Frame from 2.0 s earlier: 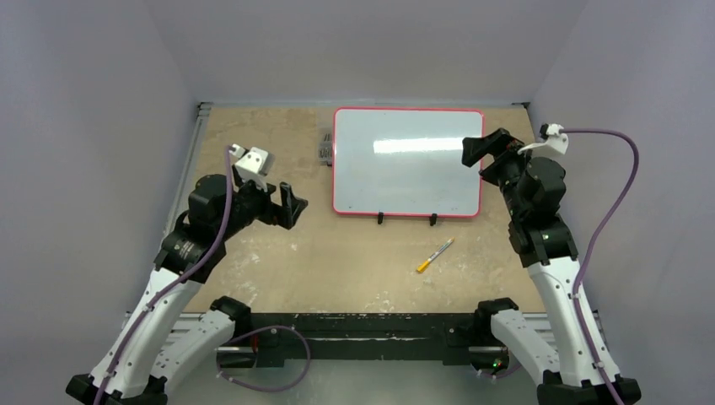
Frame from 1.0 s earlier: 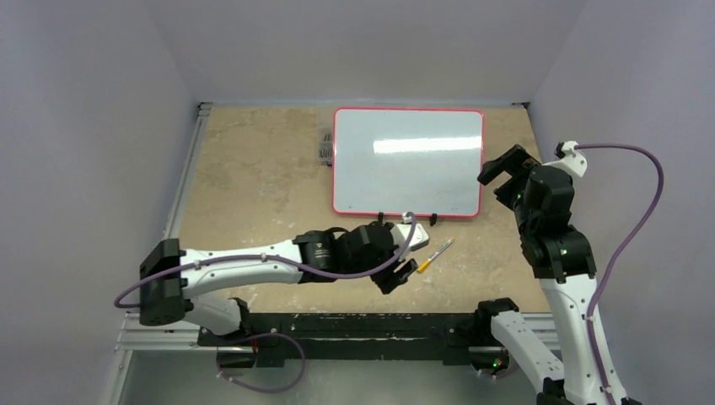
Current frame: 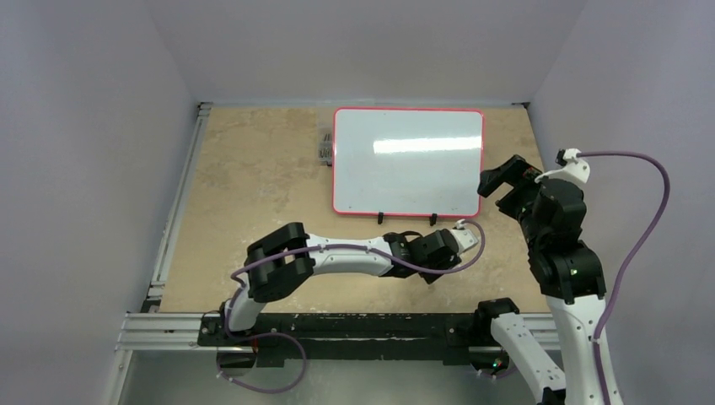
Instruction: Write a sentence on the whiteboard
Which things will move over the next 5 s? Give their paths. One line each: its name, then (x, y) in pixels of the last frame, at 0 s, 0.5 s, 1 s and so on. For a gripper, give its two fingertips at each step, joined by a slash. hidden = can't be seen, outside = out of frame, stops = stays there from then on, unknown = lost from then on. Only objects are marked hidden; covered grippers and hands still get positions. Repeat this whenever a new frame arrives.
white marker pen: hidden hidden hidden hidden (444, 242) (415, 219) (402, 207) hidden hidden hidden hidden
robot's left gripper: (430, 257)/(439, 270) (424, 254)/(431, 263) (430, 259)/(434, 264) (434, 259)/(435, 261) (431, 247)/(432, 249) (395, 221)/(396, 222) (384, 208)/(385, 210) (395, 203)/(395, 205) stops
robot's right gripper: (484, 171)/(517, 189) (481, 167)/(514, 185) (479, 168)/(512, 185) (479, 170)/(512, 187) (460, 178)/(492, 188) (437, 173)/(461, 177) (416, 200)/(422, 193) (408, 207)/(410, 201) (403, 207)/(404, 204) stops

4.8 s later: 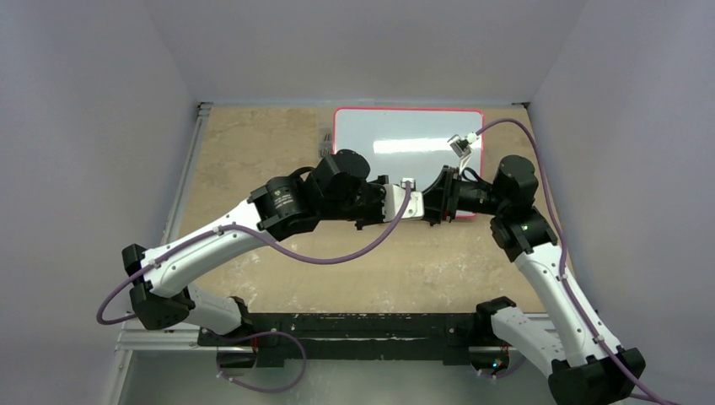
robot's left gripper: (396, 206)/(396, 208) (395, 205)/(396, 207) (394, 205)/(394, 208) (360, 182)/(370, 217) (367, 197)/(373, 227) (381, 214)/(383, 226) (383, 214)/(386, 231) (387, 218)/(388, 229) (388, 223)/(388, 226) (387, 223)/(387, 227) (382, 221)/(382, 225)
robot's right gripper: (400, 210)/(401, 207) (399, 208)/(400, 207) (399, 209)/(399, 208) (402, 214)/(402, 213) (403, 216)/(403, 214) (403, 218)/(403, 217) stops

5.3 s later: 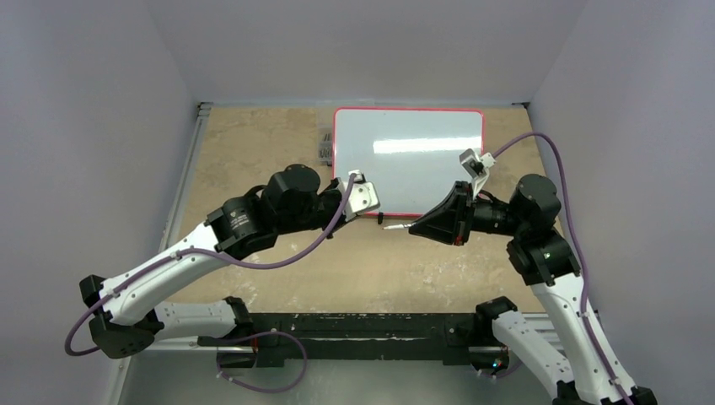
white marker pen: (409, 226) (412, 224) (411, 203) (414, 195) (418, 198) (422, 204) (423, 206) (425, 209) (425, 213) (422, 217) (420, 221)
robot's left gripper: (362, 208)/(363, 212) (338, 197)/(340, 201) (298, 204)/(301, 206) (275, 193)/(278, 194) (280, 224)/(283, 224) (280, 223)/(292, 222) (273, 202)/(308, 200) (318, 130)/(349, 148) (348, 116)/(369, 137) (355, 105)/(375, 125) (355, 96)/(375, 115)
robot's right gripper: (410, 226)/(410, 225) (414, 225)/(414, 223) (411, 205)/(412, 204) (409, 193)/(410, 193) (416, 197)/(417, 197) (418, 206)/(420, 206) (420, 207)/(421, 206) (421, 208)/(423, 207) (423, 213)/(425, 212) (423, 214)/(425, 213) (418, 221)/(419, 221)

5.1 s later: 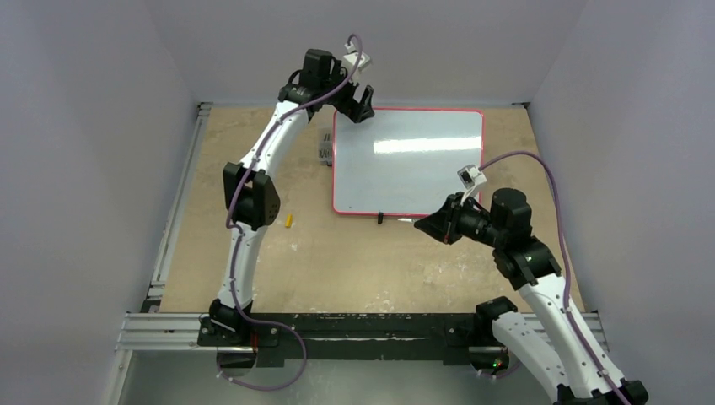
white marker pen: (420, 222) (420, 223) (422, 225) (423, 228) (424, 231) (425, 232) (426, 234) (427, 236) (425, 230) (423, 222) (416, 209)
red-framed whiteboard: (408, 162) (407, 165) (407, 169) (405, 170) (405, 171) (407, 171) (398, 173) (411, 190) (405, 197) (396, 201) (395, 202)
robot's left gripper: (354, 95)/(374, 113) (358, 107)/(371, 120) (354, 122)/(362, 131) (353, 121)/(367, 137) (364, 120)/(375, 131) (374, 135)/(375, 135) (365, 140)/(366, 141) (378, 152)/(379, 153) (375, 160)/(376, 161) (363, 168)/(364, 170) (362, 174)/(364, 175)
robot's right gripper: (417, 222)/(418, 221) (416, 221)/(417, 221) (419, 224)/(421, 223) (422, 230)/(424, 229) (421, 231)/(423, 230) (421, 232)/(423, 231) (423, 234)/(424, 233) (425, 236)/(426, 235) (423, 232)/(425, 231) (419, 221)/(421, 221) (412, 212)/(414, 211)

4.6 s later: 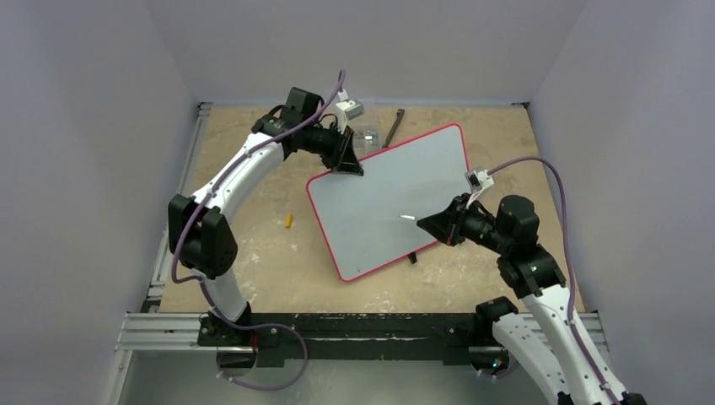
white marker pen: (422, 220) (413, 205) (384, 208) (367, 207) (360, 203) (360, 203) (364, 212) (366, 217) (362, 208) (361, 202) (366, 198)
robot's right gripper: (419, 220)/(421, 220) (409, 206)/(411, 205) (380, 209)/(381, 207) (359, 206)/(360, 204) (356, 205)/(358, 203) (357, 203)/(358, 201) (361, 215)/(363, 213) (365, 222)/(366, 220) (360, 209)/(361, 207) (357, 204)/(358, 202) (363, 198)/(364, 196)

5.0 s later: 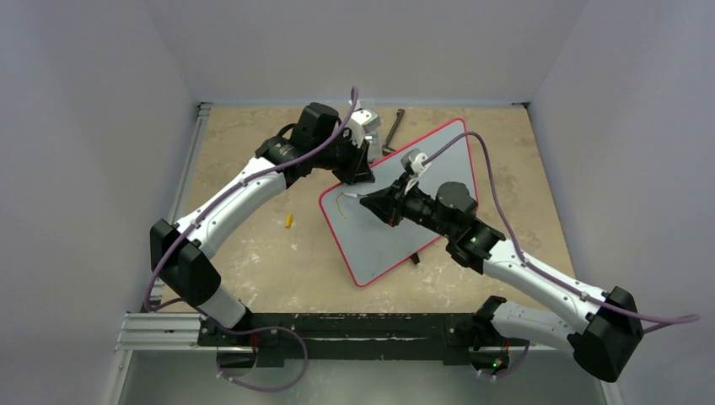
white marker pen: (366, 198) (367, 203) (365, 208) (370, 206) (384, 202) (386, 207) (384, 206) (376, 208) stops
robot's right gripper: (363, 198)/(364, 196) (366, 199)/(368, 198) (361, 211)/(362, 209) (361, 211)/(362, 209) (385, 196)/(386, 195) (383, 208)/(385, 207) (382, 208)/(384, 206) (373, 210)/(375, 208) (371, 208)/(372, 206) (370, 210)/(371, 208) (376, 214)/(378, 212)

